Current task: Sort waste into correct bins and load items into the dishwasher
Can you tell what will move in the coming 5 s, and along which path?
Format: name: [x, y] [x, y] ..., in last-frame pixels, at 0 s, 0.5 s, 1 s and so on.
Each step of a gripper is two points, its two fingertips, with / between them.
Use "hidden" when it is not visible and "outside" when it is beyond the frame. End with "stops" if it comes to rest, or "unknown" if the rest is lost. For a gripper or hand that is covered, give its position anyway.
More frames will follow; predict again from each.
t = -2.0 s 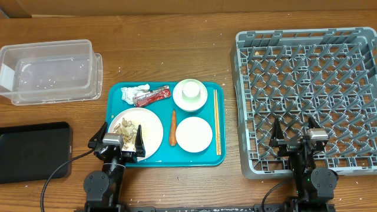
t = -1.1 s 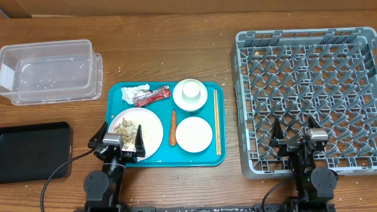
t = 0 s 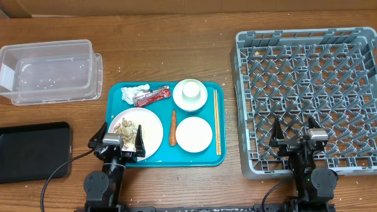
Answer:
robot's left gripper: [107, 123]/[139, 125] [117, 120]/[147, 126] [135, 120]/[159, 135] [130, 107]/[158, 117] [136, 111]/[163, 108] [144, 113]/[170, 106] [142, 120]/[165, 113] [146, 124]/[164, 118] [147, 121]/[162, 116] [152, 120]/[163, 117] [154, 122]/[161, 120]

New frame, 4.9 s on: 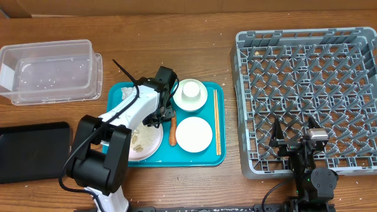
large white plate: [135, 134] [135, 134] [132, 132] [128, 136] [123, 136] [116, 128] [94, 126] [72, 128] [55, 130] [41, 132] [37, 131]
peanut shells and rice: [128, 133] [128, 133] [127, 132] [124, 137] [120, 138] [113, 132] [90, 133] [68, 137] [52, 141] [39, 144] [40, 143]
robot's left gripper: [153, 122]/[161, 120] [156, 121]/[158, 121] [156, 121]/[156, 121] [153, 127]/[153, 127] [148, 130]/[148, 130] [143, 122]/[143, 122] [125, 116]/[125, 115] [98, 114]/[98, 114] [76, 115]/[76, 115] [56, 109]/[56, 109] [42, 108]/[42, 108]

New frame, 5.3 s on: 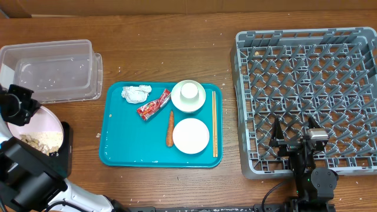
large white plate: [34, 130] [35, 131] [34, 127] [31, 127] [27, 130] [23, 133] [25, 126] [28, 128] [27, 127] [35, 122] [65, 121]
peanut shells and rice: [41, 143] [43, 151] stops
robot's left gripper: [39, 105]/[39, 105] [31, 106]/[31, 106] [23, 109]/[23, 108] [12, 108]/[12, 108] [1, 114]/[1, 114] outside outside [19, 100]/[19, 100] [14, 104]/[14, 104] [30, 98]/[30, 98] [81, 93]/[81, 92]

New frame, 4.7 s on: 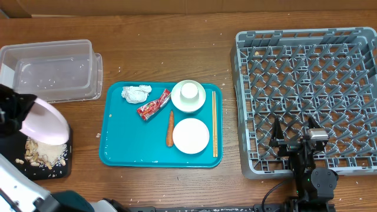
large white plate: [41, 120] [81, 122] [114, 125] [119, 129] [124, 133] [128, 136] stops
robot's left gripper: [39, 96]/[39, 96] [104, 94]/[104, 94] [144, 113]/[144, 113] [150, 122]/[150, 122] [150, 126]/[150, 126] [147, 129]/[152, 128] [145, 111]/[159, 108] [129, 92]/[150, 88] [138, 86]/[161, 85] [146, 94]/[158, 97] [148, 92]/[161, 97]

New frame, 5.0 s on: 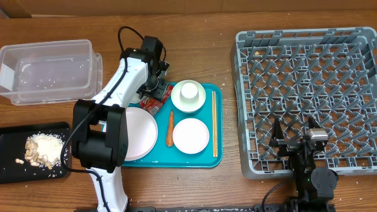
red wrapper: [157, 100] [157, 100] [158, 101] [159, 99] [158, 71] [137, 61] [103, 71] [69, 82] stops
robot's left gripper: [148, 92]/[161, 97] [148, 94]/[160, 99] [149, 98]/[160, 102] [154, 105]/[154, 105] [156, 77]/[156, 77] [105, 46]/[105, 46] [58, 58]/[64, 47] [70, 60]/[76, 50] [116, 64]/[139, 56] [119, 86]/[140, 81] [126, 94]/[144, 89]

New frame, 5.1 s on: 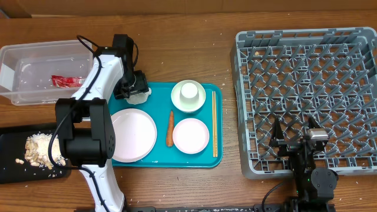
crumpled white napkin: [137, 95] [138, 84] [115, 51] [61, 55] [69, 76] [74, 81] stops
robot's left gripper: [127, 96]/[144, 91] [136, 93]/[136, 93] [117, 47]/[117, 47] [43, 53]/[45, 51] [39, 77]/[61, 55] [87, 56]/[113, 39] [160, 81]/[189, 79] [176, 85]/[205, 89] [145, 88]/[174, 84] [133, 96]/[162, 87] [139, 107]/[170, 101]

